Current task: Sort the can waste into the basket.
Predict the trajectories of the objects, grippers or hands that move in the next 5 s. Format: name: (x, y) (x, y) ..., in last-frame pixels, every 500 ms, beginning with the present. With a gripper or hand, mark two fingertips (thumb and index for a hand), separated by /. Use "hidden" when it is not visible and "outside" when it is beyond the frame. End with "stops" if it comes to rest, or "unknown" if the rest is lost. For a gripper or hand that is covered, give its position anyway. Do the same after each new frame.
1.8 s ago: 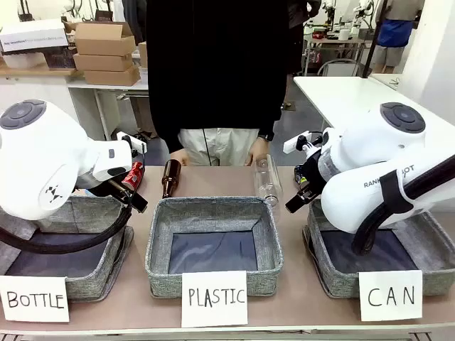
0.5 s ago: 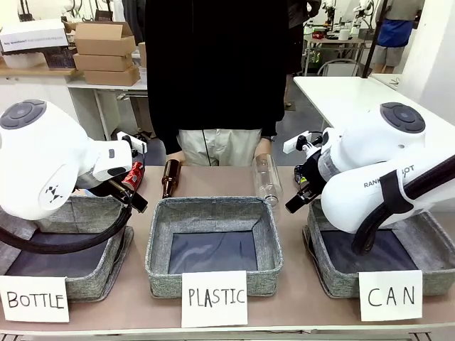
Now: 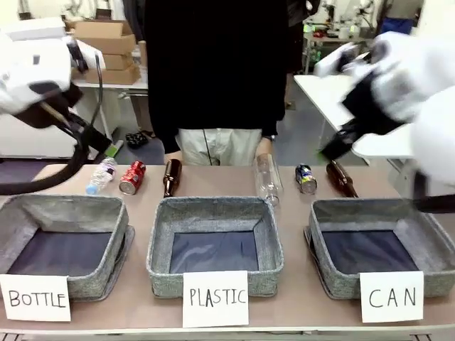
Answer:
large clear plastic bottle: (267, 180) (267, 180) (267, 180) (267, 180) (268, 181) (253, 138) (228, 55) (224, 33) (203, 223) (209, 247) (211, 246)
hand on the left: (182, 171)/(176, 180) (182, 171)/(176, 180) (182, 171)/(176, 180) (182, 171)/(176, 180) (181, 171)/(175, 179) (180, 170)/(174, 179) (180, 171)/(175, 180) (180, 172)/(174, 180) (177, 167)/(171, 175) (172, 165)/(166, 174) (167, 170)/(161, 178)
hand on the right: (254, 166)/(259, 174) (253, 166)/(259, 174) (252, 164)/(258, 171) (250, 163)/(257, 168) (249, 143)/(258, 150) (246, 131)/(254, 136) (239, 48)/(216, 59) (242, 23)/(211, 42) (205, 196)/(221, 214) (214, 207)/(225, 229) (240, 180)/(247, 191)
robot's left gripper: (108, 153)/(81, 133) (88, 147)/(63, 125) (21, 78)/(34, 95) (11, 68)/(30, 96) (8, 70)/(26, 95) (26, 83)/(39, 105) (137, 141)/(117, 141) (139, 142)/(116, 143) (140, 171)/(117, 170) (147, 181)/(124, 180) (138, 182)/(133, 182)
robot's right gripper: (346, 130)/(320, 154) (388, 112)/(357, 137) (452, 116)/(439, 98) outside stops

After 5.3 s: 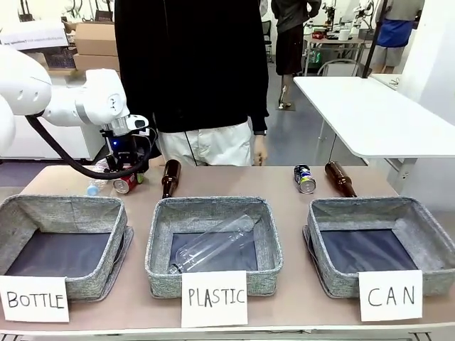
red soda can: (128, 177) (127, 167) (102, 138) (54, 162) (123, 170) (258, 176) (328, 208) (332, 201) (375, 210) (364, 224) (358, 248)
brown glass bottle: (171, 178) (171, 178) (171, 178) (171, 178) (170, 179) (173, 174) (192, 128) (207, 51) (206, 38) (204, 40) (203, 42)
hand on the left: (164, 173)/(158, 181) (164, 175)/(157, 183) (173, 175)/(166, 183) (165, 167)/(159, 174) (171, 170)/(157, 177) (186, 175)/(163, 179) (201, 138)/(186, 138) (214, 59)/(212, 64) (217, 44)/(213, 47) (215, 47)/(210, 50) (214, 49)/(209, 53)
hand on the right: (256, 164)/(260, 168) (248, 165)/(252, 170) (246, 166)/(251, 173) (252, 165)/(257, 172) (253, 164)/(257, 172) (250, 165)/(255, 172) stops
robot's left gripper: (136, 183)/(135, 183) (141, 177)/(131, 177) (116, 146)/(108, 148) (60, 178)/(55, 180) (110, 178)/(106, 180) (278, 178)/(274, 177) (360, 235)/(354, 231) (355, 217)/(350, 213) (402, 225)/(397, 215) (394, 227)/(386, 210) (395, 227)/(384, 202)

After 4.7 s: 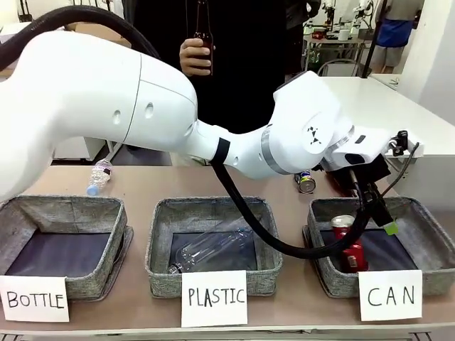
red soda can: (349, 246) (364, 250) (383, 255) (391, 256) stops
brown glass bottle: (203, 41) (203, 43) (198, 45) (162, 86) (107, 154) (81, 212) (76, 253) stops
hand on the left: (214, 48)/(209, 51) (214, 50)/(209, 54) (210, 52)/(203, 56) (176, 88)/(162, 93) (122, 147)/(96, 155) (95, 201)/(61, 209) (102, 204)/(72, 214) (151, 155)/(141, 165) (158, 173)/(152, 181) (157, 174)/(151, 182) (165, 169)/(159, 178)
hand on the right: (250, 167)/(255, 175) (250, 167)/(255, 175) (250, 167)/(255, 175) (249, 167)/(254, 174) (249, 165)/(253, 173) (249, 164)/(253, 170) (247, 164)/(252, 168) (241, 164)/(246, 171) stops
robot's left gripper: (397, 232)/(388, 210) (391, 221)/(379, 198) (292, 156)/(268, 156) (99, 84)/(95, 123) outside/(14, 135) outside/(15, 138) stops
robot's right gripper: outside outside outside outside outside outside outside outside (371, 134)/(335, 134) (368, 135)/(331, 137) (350, 149)/(318, 150)

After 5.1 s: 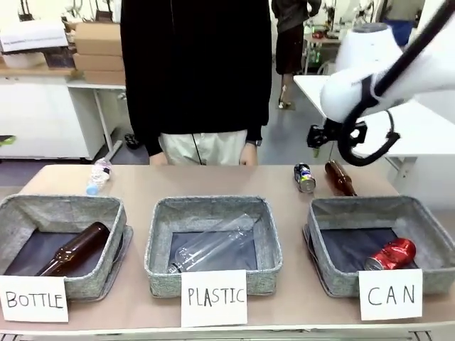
small water bottle with blue cap: (100, 177) (100, 178) (184, 103) (197, 57) (179, 130) (176, 201) (174, 243) stops
black, blue and yellow can: (304, 178) (304, 178) (304, 178) (305, 178) (306, 179) (306, 179) (313, 171) (346, 178) (373, 211) (358, 236) (347, 246)
brown glass bottle: (341, 180) (341, 180) (341, 180) (341, 180) (341, 180) (341, 180) (341, 180) (341, 180) (341, 180) (341, 180) (303, 159)
hand on the left: (166, 168)/(161, 178) (116, 175)/(87, 174) (188, 103)/(180, 109) (202, 63)/(199, 70) (192, 122)/(166, 137) (189, 155)/(171, 170) (184, 170)/(174, 183) (172, 168)/(166, 177) (164, 174)/(158, 182) (169, 174)/(163, 183) (174, 174)/(168, 182)
hand on the right: (240, 165)/(245, 173) (244, 166)/(249, 173) (246, 165)/(251, 173) (248, 165)/(253, 172) (250, 165)/(255, 172) (251, 164)/(255, 171) (248, 164)/(253, 170) (243, 165)/(248, 169) (243, 165)/(248, 168) (250, 160)/(254, 164) (244, 141)/(247, 150)
robot's right gripper: (346, 155)/(315, 156) (333, 166)/(304, 165) (325, 182)/(298, 182) (320, 187)/(298, 186) (309, 190)/(305, 190) (314, 190)/(301, 190) (316, 182)/(303, 182) (359, 182)/(344, 184) (392, 232)/(378, 235) (393, 230)/(372, 236) (394, 225)/(366, 229)

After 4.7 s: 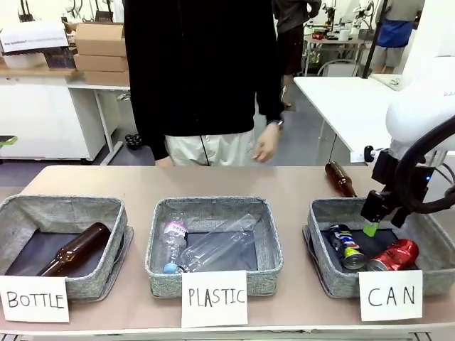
brown glass bottle: (341, 180) (279, 145) (217, 111) (196, 90) (176, 68) (131, 126) (79, 204) (48, 251) stops
hand on the left: (173, 174)/(167, 183) (175, 173)/(169, 182) (178, 173)/(171, 181) (183, 130)/(176, 141) (189, 88)/(180, 101) (145, 123)/(134, 134) (90, 177)/(75, 185) (105, 188)/(93, 193) (171, 162)/(165, 168) (161, 172)/(155, 181) (163, 173)/(156, 182)
hand on the right: (254, 157)/(258, 161) (238, 130)/(239, 142) (222, 103)/(220, 124) (220, 91)/(218, 114) (219, 79)/(217, 105) (228, 106)/(229, 124) (241, 142)/(244, 151) (246, 164)/(251, 168) (242, 165)/(248, 168) stops
robot's right gripper: (395, 228)/(369, 234) (389, 223)/(361, 223) (377, 186)/(371, 157) (386, 161)/(396, 119) (384, 166)/(391, 126) stops

